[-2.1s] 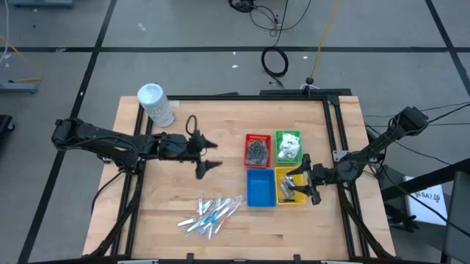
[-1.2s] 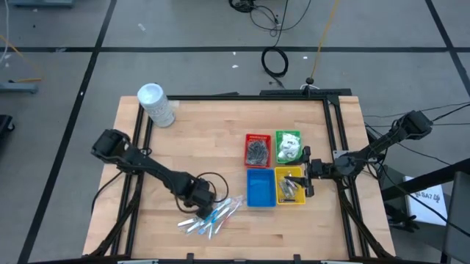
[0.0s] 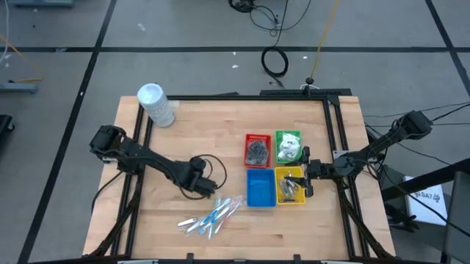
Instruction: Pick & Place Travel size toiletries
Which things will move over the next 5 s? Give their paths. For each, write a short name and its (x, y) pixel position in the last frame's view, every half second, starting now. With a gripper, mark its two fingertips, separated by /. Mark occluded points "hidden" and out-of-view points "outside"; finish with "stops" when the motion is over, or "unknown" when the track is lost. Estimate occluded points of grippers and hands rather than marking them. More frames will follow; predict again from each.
wrapped silver nail clipper: hidden hidden hidden hidden hidden (270, 169) (279, 165) (291, 159) (290, 157) stops
robot's left gripper: (188, 171)/(202, 181) (189, 176)/(204, 180) (193, 179)/(204, 183) (204, 180)/(205, 181) (221, 173)/(222, 174) (259, 164)/(259, 166) (281, 161)/(281, 163) (289, 158)/(289, 160) (289, 156)/(289, 158) stops
robot's right gripper: (284, 177)/(284, 166) (284, 177)/(284, 166) (284, 177)/(284, 166) (284, 177)/(284, 166) (284, 177)/(284, 166) (282, 171)/(283, 161) (283, 166)/(284, 155) (284, 165)/(285, 155) (281, 165)/(282, 154) (279, 160)/(280, 154) (279, 159)/(279, 159)

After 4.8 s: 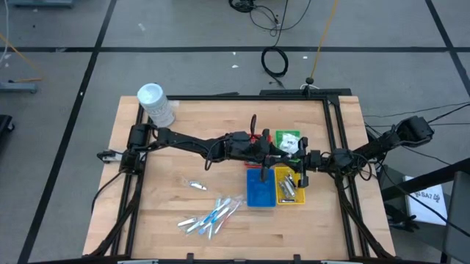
wrapped silver nail clipper: (289, 156) (284, 157) (285, 166) (287, 177) (289, 187) (283, 186) stops
robot's left gripper: (289, 156)/(289, 159) (289, 154)/(289, 159) (258, 139)/(261, 151) (213, 133)/(220, 141) (206, 135)/(212, 141) (207, 143)/(213, 150) (202, 169)/(204, 177) (195, 184)/(195, 190) (198, 187)/(198, 189) (217, 179)/(217, 181) (240, 170)/(240, 172)
robot's right gripper: (279, 160)/(280, 159) (280, 162)/(280, 162) (279, 164)/(279, 164) (287, 191)/(287, 191) (290, 190)/(290, 189) (290, 194)/(287, 187) (290, 187)/(288, 178) (289, 187)/(286, 178) (288, 187)/(286, 178) (288, 186)/(286, 177) (283, 170)/(282, 162)

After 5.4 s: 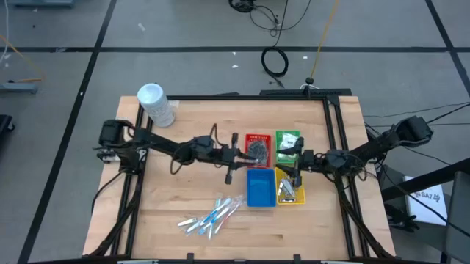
wrapped silver nail clipper: (256, 161) (264, 164) (263, 164) (263, 164) (264, 165) (266, 164) (274, 171) (282, 179) (287, 184) stops
robot's left gripper: (256, 163)/(255, 164) (263, 164)/(263, 166) (263, 165)/(263, 167) (263, 165)/(262, 167) (265, 164)/(264, 171) (253, 149)/(252, 167) (227, 140)/(230, 157) (207, 136)/(216, 148) (208, 137)/(217, 149) (219, 170)/(221, 183) (197, 197)/(201, 212)
robot's right gripper: (275, 164)/(276, 152) (262, 174)/(262, 159) (258, 172)/(258, 161) (257, 165)/(257, 163) (257, 166)/(257, 164) (262, 164)/(262, 162) (284, 185)/(283, 183) (287, 187)/(287, 185) (288, 189)/(286, 183) (290, 186)/(288, 178) (286, 181)/(285, 173)

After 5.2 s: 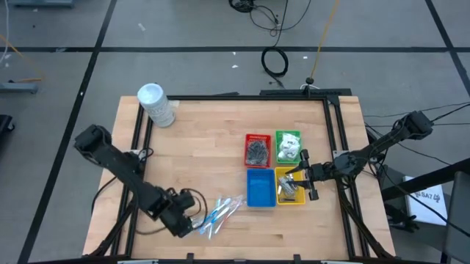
wrapped silver nail clipper: hidden hidden hidden hidden (222, 175) (236, 172) (254, 169) (262, 168) (262, 168) (266, 170) (271, 173)
robot's left gripper: (184, 208)/(191, 222) (181, 209)/(187, 223) (186, 200)/(189, 208) (194, 194)/(194, 195) (213, 177)/(213, 178) (240, 173)/(240, 174) (256, 165)/(256, 166) (263, 167)/(263, 169) (263, 168)/(262, 169) (263, 168)/(262, 169) (263, 158)/(263, 166)
robot's right gripper: (286, 181)/(284, 174) (286, 181)/(284, 174) (286, 182)/(284, 174) (285, 179)/(284, 172) (285, 179)/(283, 171) (284, 174)/(284, 167) (280, 162)/(281, 155) (267, 172)/(266, 156) (257, 175)/(256, 160) (257, 169)/(257, 165) (258, 168)/(258, 165)

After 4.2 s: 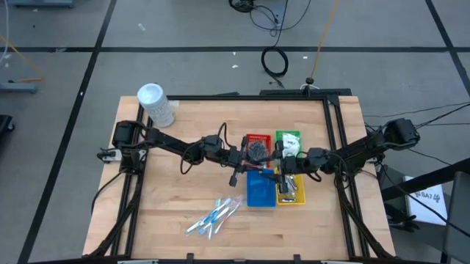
wrapped silver nail clipper: (262, 168) (268, 171) (274, 174) (280, 180) (289, 186) (288, 190) stops
robot's left gripper: (263, 168)/(262, 169) (263, 167)/(262, 169) (256, 152)/(256, 166) (227, 142)/(231, 156) (217, 139)/(223, 150) (217, 138)/(223, 149) (220, 148)/(224, 159) (203, 192)/(207, 204) (185, 227)/(190, 239) (187, 216)/(192, 227) (178, 203)/(184, 213)
robot's right gripper: (257, 173)/(256, 161) (257, 169)/(257, 166) (261, 167)/(261, 164) (278, 182)/(278, 179) (287, 187)/(286, 185) (288, 189)/(287, 182) (291, 187)/(288, 178) (289, 182)/(287, 173) stops

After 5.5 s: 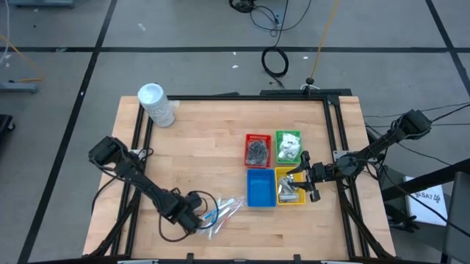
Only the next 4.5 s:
wrapped silver nail clipper: hidden hidden hidden hidden (262, 157) (262, 159) (262, 161) (260, 163) (270, 174) (284, 189)
robot's left gripper: (183, 208)/(187, 215) (192, 196)/(192, 197) (216, 158)/(217, 159) (260, 156)/(260, 158) (264, 159)/(264, 161) (264, 160)/(264, 162) (263, 159)/(263, 161) (260, 149)/(261, 155) (229, 127)/(236, 141) (213, 126)/(222, 138)
robot's right gripper: (287, 183)/(286, 175) (287, 183)/(286, 175) (285, 172)/(286, 163) (281, 162)/(283, 155) (263, 164)/(265, 152) (252, 168)/(253, 156) (252, 165)/(252, 163) (252, 163)/(252, 161) (263, 172)/(263, 170) (286, 194)/(286, 193)

